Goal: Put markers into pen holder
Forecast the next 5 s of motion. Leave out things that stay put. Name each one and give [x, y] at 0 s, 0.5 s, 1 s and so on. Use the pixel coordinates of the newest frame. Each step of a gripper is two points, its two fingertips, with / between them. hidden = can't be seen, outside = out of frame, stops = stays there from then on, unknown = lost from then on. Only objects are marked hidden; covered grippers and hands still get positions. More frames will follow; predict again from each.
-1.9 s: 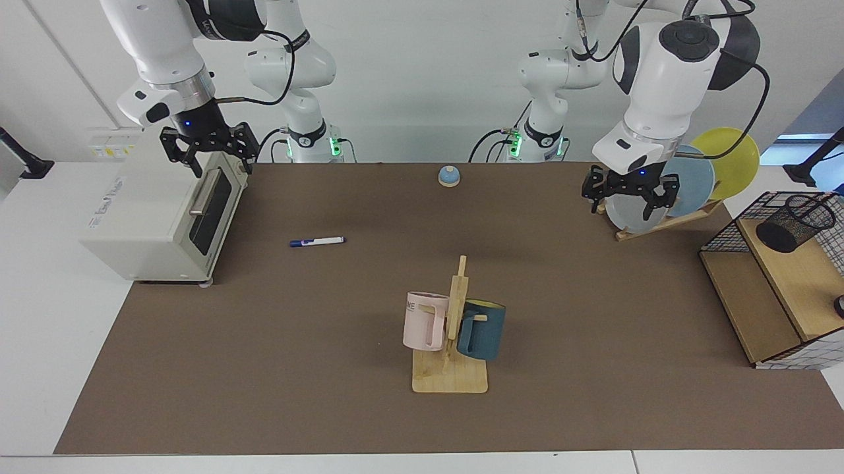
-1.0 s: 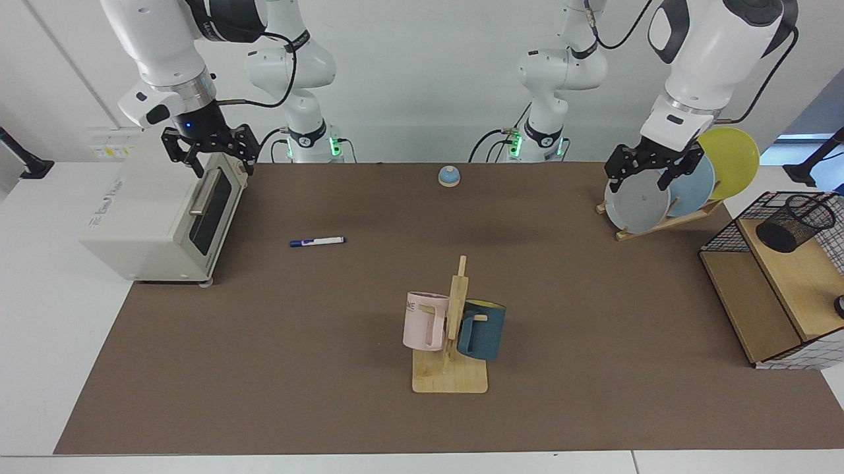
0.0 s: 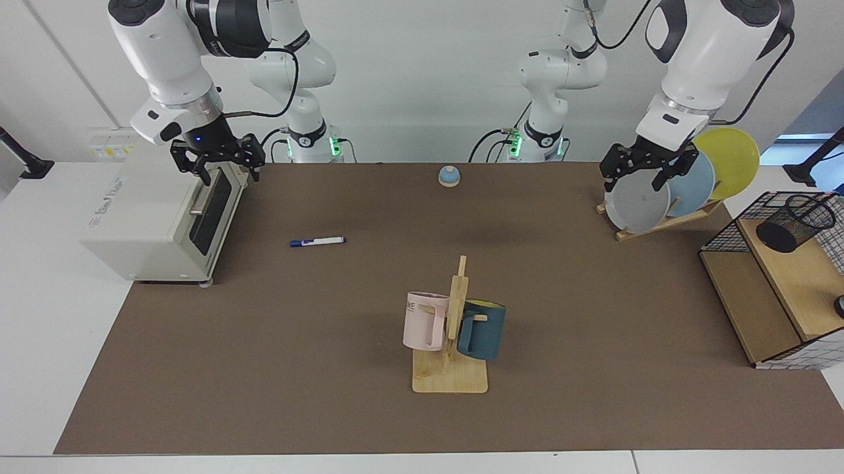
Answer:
blue and white marker: [318, 241] [318, 241] [318, 241] [318, 241] [318, 241] [318, 241] [317, 245] [335, 244] [361, 237] [413, 211] [463, 193]
robot's left gripper: [609, 190]/[654, 189] [602, 194]/[647, 196] [587, 197]/[630, 200] [571, 202]/[612, 208] [568, 202]/[607, 216] [568, 201]/[607, 216] [568, 201]/[599, 215] [569, 200]/[598, 216] [572, 201]/[604, 228] [575, 203]/[593, 234] [545, 200]/[549, 230]
robot's right gripper: [214, 191]/[259, 185] [235, 219]/[272, 201] [264, 249]/[287, 222] [288, 253]/[304, 226] [292, 253]/[305, 228] [295, 254]/[305, 235] [299, 248]/[302, 243] [316, 249]/[319, 244] [355, 236]/[358, 231] [406, 208]/[407, 203] [454, 201]/[456, 196]

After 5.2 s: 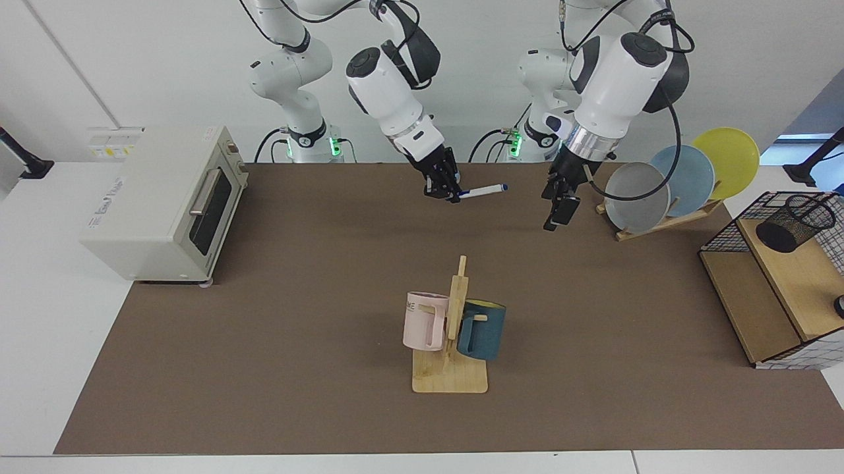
blue and white marker: [479, 192] [497, 192] [501, 191] [502, 191] [504, 190] [504, 190] [527, 196] [565, 202] [746, 188] [825, 190] [833, 196]
robot's left gripper: [546, 197]/[543, 225] [540, 191]/[528, 216] [537, 180]/[525, 203] [528, 180]/[519, 198] [520, 188]/[517, 193] [520, 188]/[518, 193] [543, 193]/[542, 198] [666, 194]/[668, 201] [785, 165]/[790, 171] outside outside
robot's right gripper: [471, 201]/[473, 196] [479, 200]/[481, 195] [480, 200]/[482, 194] [479, 200]/[481, 194] [482, 198]/[483, 193] [481, 199]/[484, 191] [473, 207]/[484, 179] [446, 216]/[464, 186] [360, 206]/[396, 183] [290, 195]/[333, 185] [235, 187]/[278, 188]

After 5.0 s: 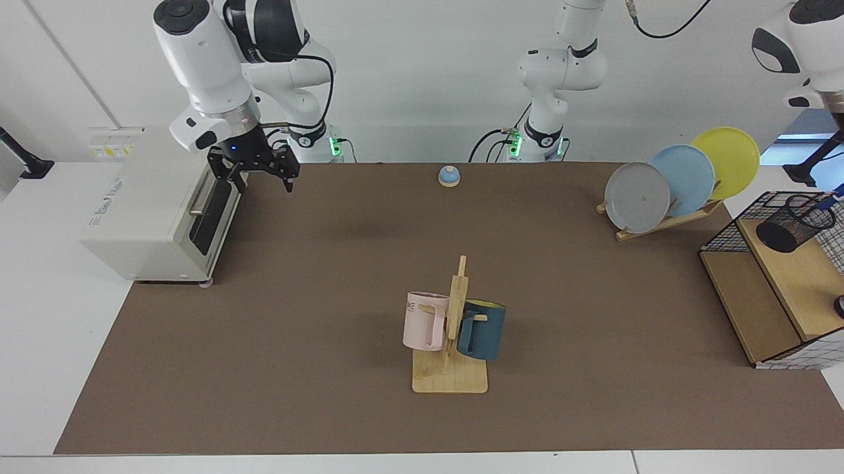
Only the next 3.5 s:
blue and white marker: [833, 196] [833, 197] [815, 220] stops
robot's left gripper: outside outside outside [758, 202]/[777, 233] [655, 211]/[681, 240] [598, 208]/[640, 227] [580, 208]/[622, 217] [596, 209]/[639, 213]
robot's right gripper: [235, 188]/[279, 188] [207, 181]/[250, 184] [229, 178]/[273, 180] [220, 177]/[264, 181] stops

